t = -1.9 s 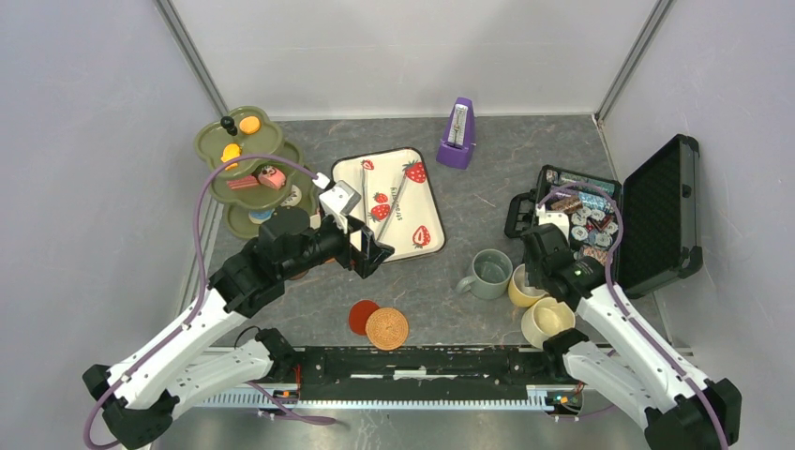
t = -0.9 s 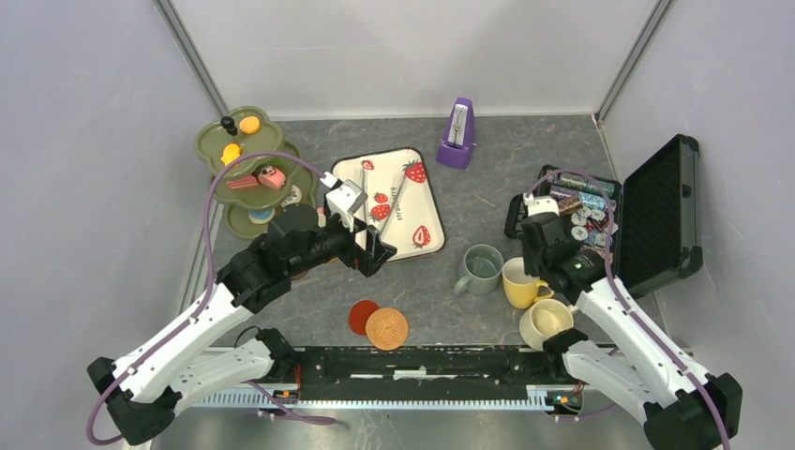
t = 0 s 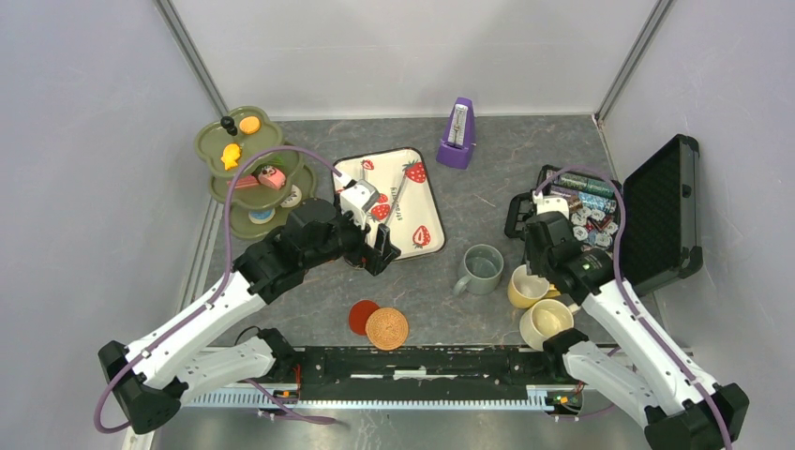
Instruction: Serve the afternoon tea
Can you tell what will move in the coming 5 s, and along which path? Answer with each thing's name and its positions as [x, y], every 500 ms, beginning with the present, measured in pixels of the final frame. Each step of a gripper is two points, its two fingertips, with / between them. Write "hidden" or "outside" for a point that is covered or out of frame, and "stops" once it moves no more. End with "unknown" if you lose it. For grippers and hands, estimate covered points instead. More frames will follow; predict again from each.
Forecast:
yellow mug: [530, 286] [528, 287] [511, 274] [512, 256] [491, 229] [475, 226] [462, 224] hidden [367, 233] [297, 232] [287, 246]
robot's left gripper: [373, 230]/[400, 251] [372, 231]/[399, 252] [371, 232]/[398, 253] [376, 231]/[403, 252] [403, 233]/[430, 242] [420, 216]/[450, 217] [423, 218]/[438, 219] [417, 218]/[417, 218] [352, 221]/[352, 221] [259, 243]/[259, 243] [267, 252]/[267, 252]
robot's right gripper: [534, 260]/[552, 259] [529, 273]/[545, 270] [521, 268]/[525, 267] [524, 249]/[527, 248] [500, 218]/[503, 218] [467, 208]/[471, 208] [455, 206]/[458, 205] [434, 201]/[458, 195] [454, 188]/[494, 170] [455, 201]/[495, 183] [457, 206]/[496, 189]

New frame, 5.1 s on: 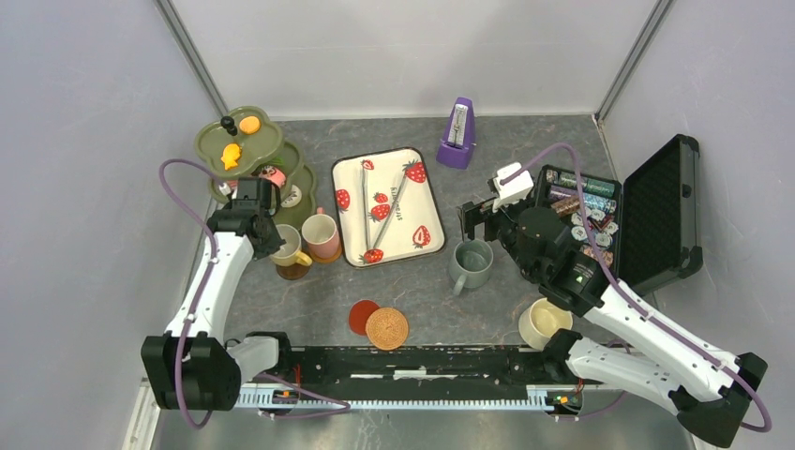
woven orange coaster: [386, 328] [386, 328] [386, 328] [386, 328] [386, 328] [386, 328] [391, 323] [405, 309] [416, 297] stops
robot's left gripper: [269, 252]/[269, 252] [269, 254]/[269, 254] [272, 255]/[272, 255] [272, 261]/[272, 261] [269, 265]/[279, 260] [251, 244]/[278, 227] [286, 234]/[312, 224] [330, 258]/[352, 257] [354, 310]/[373, 310] [339, 297]/[360, 292] [321, 287]/[346, 281]
robot's right gripper: [457, 207]/[496, 190] [459, 208]/[497, 191] [458, 208]/[496, 191] [455, 209]/[493, 192] [453, 211]/[491, 194] [414, 244]/[442, 217] [385, 325]/[394, 306] [387, 318]/[397, 307] [418, 296]/[438, 279] [381, 285]/[404, 260] [362, 267]/[384, 242]

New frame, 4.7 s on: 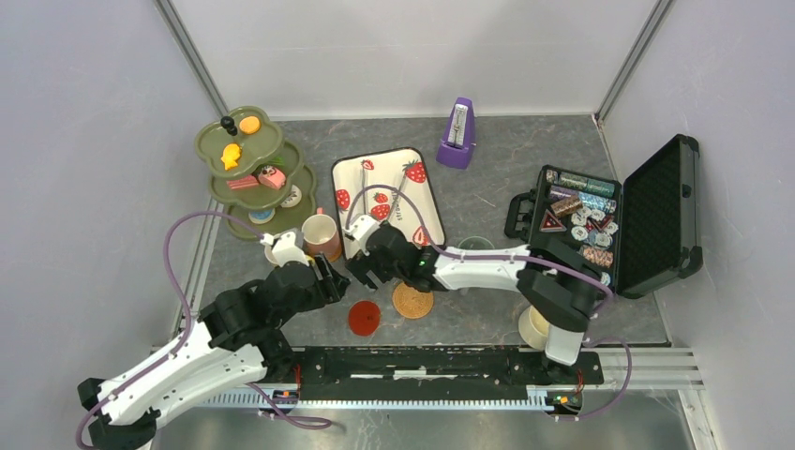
red coaster: [364, 317] [364, 317] hidden hidden hidden [358, 316] [353, 305] [348, 289] [347, 281] stops
strawberry-patterned tray: [388, 206] [390, 199] [391, 195] [392, 191] stops
robot's left gripper: [325, 287]/[348, 280] [322, 287]/[348, 283] [353, 303]/[373, 302] [355, 329]/[383, 332] [347, 321]/[383, 323] [345, 320]/[379, 318] [333, 302]/[363, 296] [331, 284]/[359, 278] [329, 279]/[360, 273] [331, 271]/[364, 264] [343, 247]/[375, 249]
robot's right gripper: [363, 275]/[385, 249] [371, 258]/[394, 235] [394, 254]/[418, 233] [414, 258]/[441, 234] [424, 264]/[451, 240] [426, 265]/[452, 241] [426, 265]/[452, 241] [426, 267]/[453, 243] [431, 268]/[457, 244] [438, 257]/[468, 233] [439, 251]/[473, 236]

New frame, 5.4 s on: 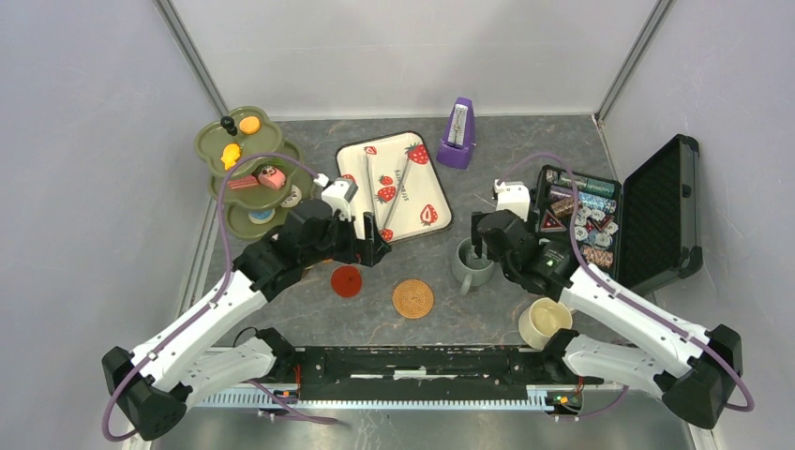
grey-green mug: [473, 262] [473, 262] [473, 262] [472, 264] [462, 259] [377, 257] [348, 269] [347, 272] stops
robot's left gripper: [360, 240]/[390, 247] [416, 253]/[446, 261] [455, 247]/[473, 251] [456, 254]/[458, 255] [447, 247]/[449, 248] [359, 249]/[361, 250] [325, 262]/[328, 262] [323, 269]/[325, 269] stops
robot's right gripper: [478, 237]/[515, 235] [495, 221]/[534, 218] [510, 224]/[552, 217] [509, 229]/[550, 216] [501, 232]/[541, 218] [486, 228]/[526, 213] [477, 227]/[515, 213] stops

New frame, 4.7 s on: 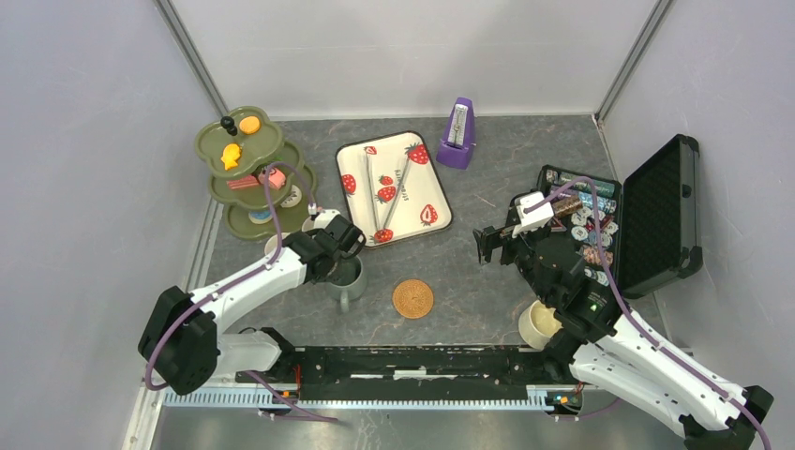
woven orange coaster: [412, 298] [412, 298] [412, 298] [412, 298] [401, 306] [383, 318] [383, 318] [386, 313] [394, 283] [395, 273] [396, 272]
robot's left gripper: [325, 274]/[328, 273] [319, 273]/[328, 272] [314, 254]/[338, 251] [319, 248]/[348, 244] [330, 253]/[358, 250] [348, 273]/[373, 271] [376, 317]/[390, 321] [390, 311]/[394, 312] [391, 281]/[394, 282] [393, 271]/[396, 272] [398, 260]/[412, 264]
robot's right gripper: [474, 229]/[511, 215] [473, 230]/[510, 216] [448, 254]/[479, 235] [425, 297]/[444, 281] [416, 298]/[425, 291] [392, 309]/[403, 297] [430, 276]/[448, 260] [454, 266]/[480, 250] [462, 266]/[489, 251] [466, 259]/[495, 245] [488, 260]/[525, 248]

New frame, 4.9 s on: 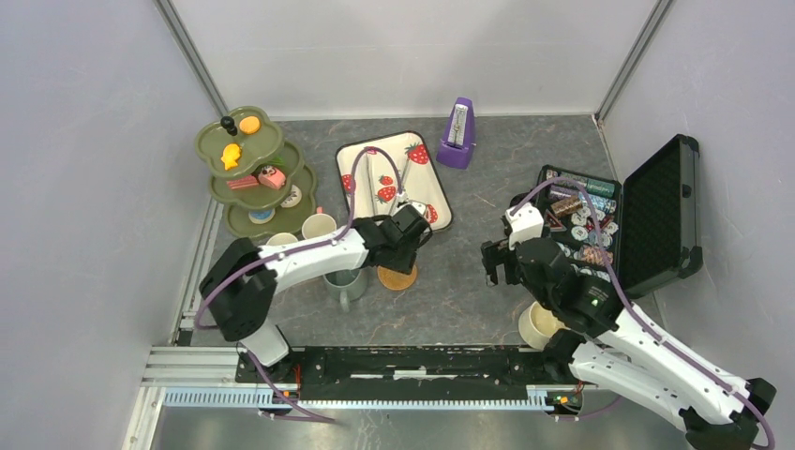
cream mug: [548, 323] [547, 323] [545, 323] [540, 315] [496, 303] [433, 278] [399, 265] stops
robot's left gripper: [395, 262]/[408, 267] [411, 251]/[433, 260] [411, 252]/[433, 263] [409, 250]/[432, 261] [372, 213]/[402, 227] [281, 197]/[323, 200] [262, 202]/[303, 200] stops
robot's right gripper: [483, 259]/[519, 246] [518, 290]/[557, 296] [515, 303]/[546, 309] [517, 309]/[521, 309] [475, 307]/[478, 305] [406, 277]/[409, 275] [381, 277]/[384, 274] stops

